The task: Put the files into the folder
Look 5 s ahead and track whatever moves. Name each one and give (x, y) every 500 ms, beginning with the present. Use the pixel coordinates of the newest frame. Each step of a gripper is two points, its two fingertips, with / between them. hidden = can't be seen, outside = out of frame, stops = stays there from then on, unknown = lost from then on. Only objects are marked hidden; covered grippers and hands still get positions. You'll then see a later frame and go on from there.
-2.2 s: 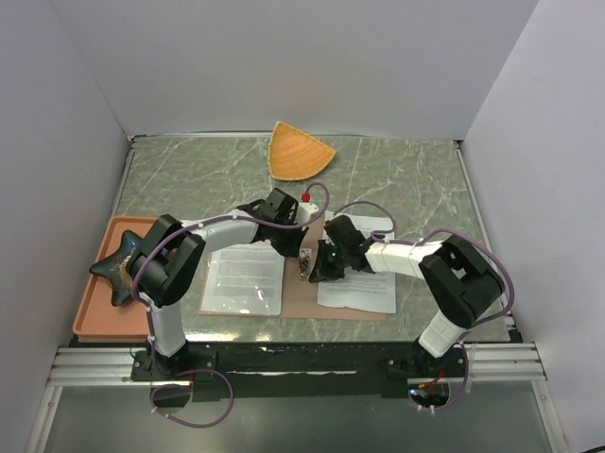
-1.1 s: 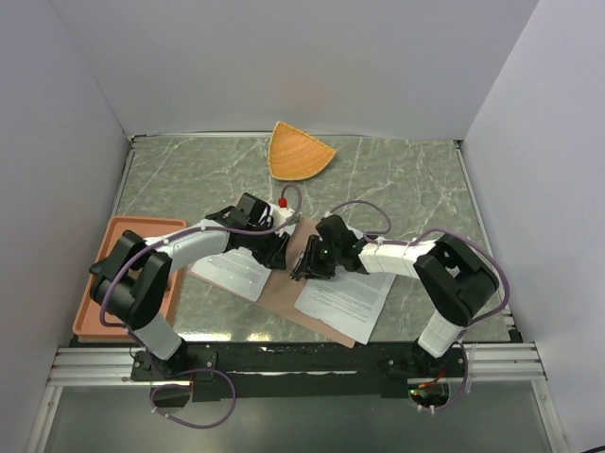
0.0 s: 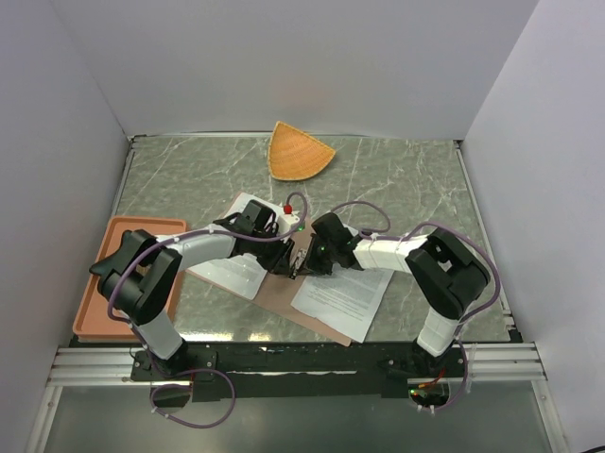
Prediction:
brown folder with metal clip and plastic sleeve: (289, 263) (290, 262) (296, 260) (304, 258) (309, 254) (315, 247) (310, 244) (299, 244) stops
white printed paper sheets: (347, 278) (346, 278) (350, 278) (357, 277) (362, 270) (367, 257) (365, 242) (356, 228) stops
robot's left gripper: (286, 268)/(290, 273) (287, 268)/(289, 269) (294, 264)/(294, 264) (303, 263)/(303, 263) (309, 261)/(309, 261) (313, 255)/(313, 255) (316, 271)/(316, 271) (301, 251)/(301, 251) (296, 251)/(296, 251) (294, 246)/(294, 246) (294, 224)/(306, 226)
robot's right gripper: (300, 271)/(300, 271) (299, 271)/(299, 271) (304, 268)/(304, 268) (312, 264)/(312, 264) (318, 260)/(318, 260) (322, 254)/(322, 254) (319, 249)/(319, 249) (317, 249)/(317, 249) (316, 255)/(316, 255) (327, 255)/(327, 255) (319, 248)/(321, 249)

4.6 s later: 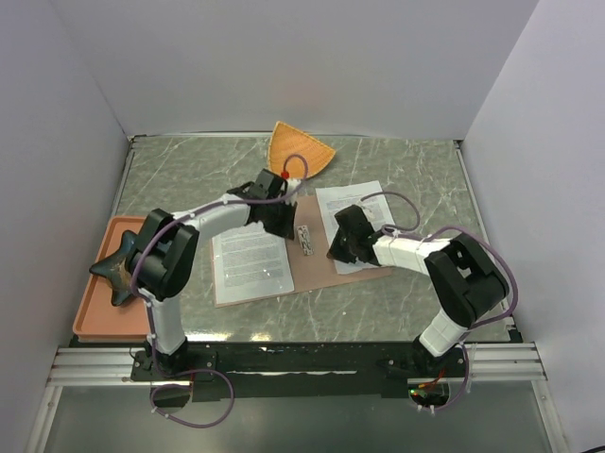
brown folder with metal clip and plastic sleeve: (299, 244) (299, 244) (299, 244) (301, 250) (301, 256) (299, 260) (298, 261) (297, 261) stops
white printed paper sheets: (358, 226) (358, 226) (361, 227) (366, 240) (366, 252) (358, 261) (354, 265) (353, 265) stops
robot's left gripper: (293, 238)/(294, 238) (295, 229)/(307, 232) (301, 238)/(312, 242) (302, 251)/(310, 255) (303, 261)/(310, 265) (302, 264)/(309, 268) (290, 252)/(302, 257) (290, 264)/(290, 264) (294, 272)/(299, 274) (295, 275)/(297, 275) (292, 269)/(297, 271)
robot's right gripper: (329, 254)/(329, 254) (317, 244)/(319, 245) (355, 220)/(357, 220) (366, 244)/(369, 245) (362, 257)/(365, 258) (345, 266)/(348, 267) (326, 254)/(328, 255) (309, 263)/(311, 264) stops

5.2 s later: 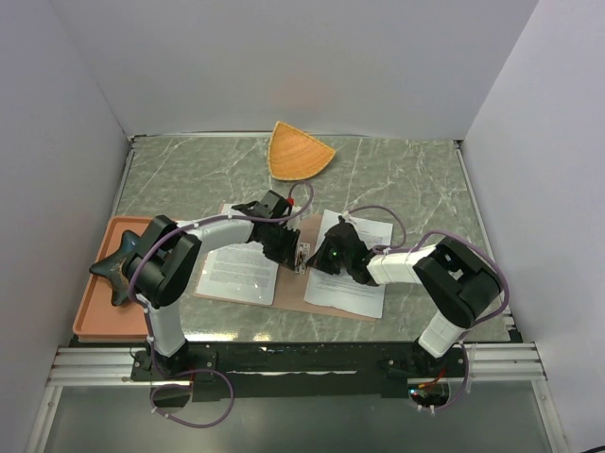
brown folder with metal clip and plastic sleeve: (293, 260) (293, 260) (293, 260) (292, 260) (283, 264) stops
white printed paper sheets: (349, 262) (349, 262) (349, 262) (348, 260) (340, 241) (340, 242) (339, 250) stops
robot's left gripper: (291, 267)/(294, 268) (294, 266)/(297, 267) (296, 268)/(299, 269) (297, 269)/(297, 269) (297, 276)/(297, 276) (294, 270)/(294, 270) (285, 230)/(285, 230) (249, 233)/(250, 234) (242, 246)/(242, 246) (240, 245)/(240, 245) (240, 239)/(240, 239)
robot's right gripper: (309, 263)/(309, 263) (309, 263)/(309, 263) (309, 263)/(309, 263) (308, 263)/(308, 263) (303, 261)/(303, 261) (304, 261)/(304, 261) (302, 271)/(302, 271) (295, 276)/(295, 276) (281, 270)/(281, 270) (275, 240)/(275, 240) (300, 216)/(317, 223)

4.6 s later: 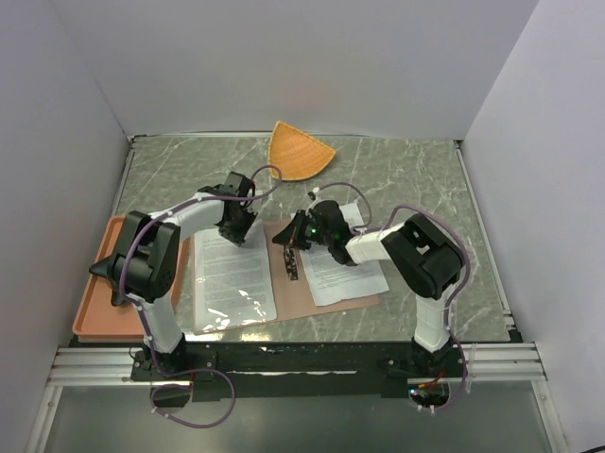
robot's left gripper: (240, 244)/(240, 244) (240, 237)/(240, 237) (243, 231)/(243, 231) (242, 234)/(242, 234) (241, 237)/(241, 237) (241, 237)/(241, 237) stops
robot's right gripper: (274, 238)/(274, 238) (313, 213)/(334, 222) (376, 260)/(403, 273) (376, 279)/(392, 288) (381, 289)/(381, 289) (375, 289)/(375, 289) (365, 302)/(367, 303) (367, 262)/(385, 268) (364, 234)/(377, 238) (362, 237)/(375, 241) (366, 241)/(366, 241)

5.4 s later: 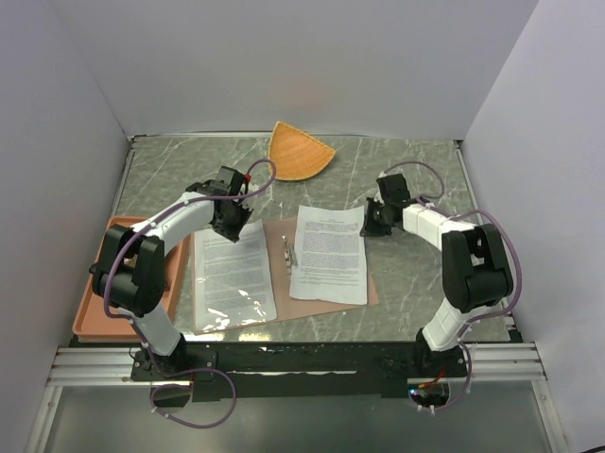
robot's right gripper: (361, 233)/(361, 233) (343, 226)/(343, 226) (345, 227)/(371, 227) (288, 280)/(310, 266) (291, 294)/(308, 283) (289, 299)/(301, 290) (293, 296)/(295, 294) (299, 301)/(299, 301) (297, 305)/(297, 305) (296, 307)/(301, 303) (280, 294)/(298, 278)

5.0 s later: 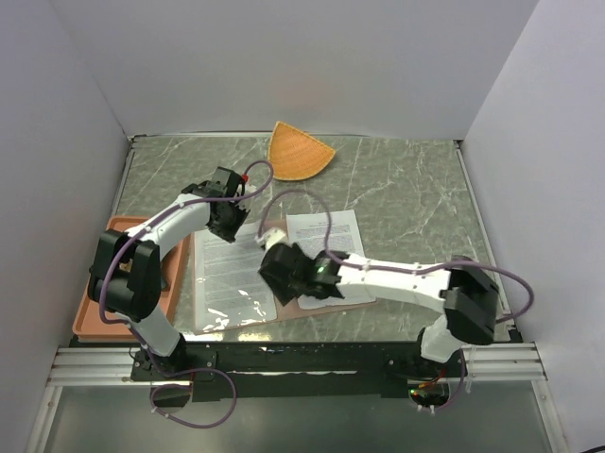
white printed paper sheets: (329, 259) (329, 259) (329, 259) (334, 262) (335, 271) stops
robot's left gripper: (232, 240)/(232, 241) (251, 229)/(252, 229) (272, 249)/(272, 249) (282, 256)/(282, 256) (289, 256)/(289, 256) (285, 233)/(285, 234) (237, 248)/(237, 248) (235, 249)/(235, 250) stops
robot's right gripper: (281, 289)/(300, 274) (357, 228)/(379, 233) (351, 240)/(371, 248) (353, 246)/(370, 256) (359, 261)/(376, 273) (360, 249)/(377, 261) (307, 211)/(319, 216) (285, 226)/(297, 230) (281, 228)/(293, 233) (281, 234)/(292, 239) (279, 238)/(289, 243)

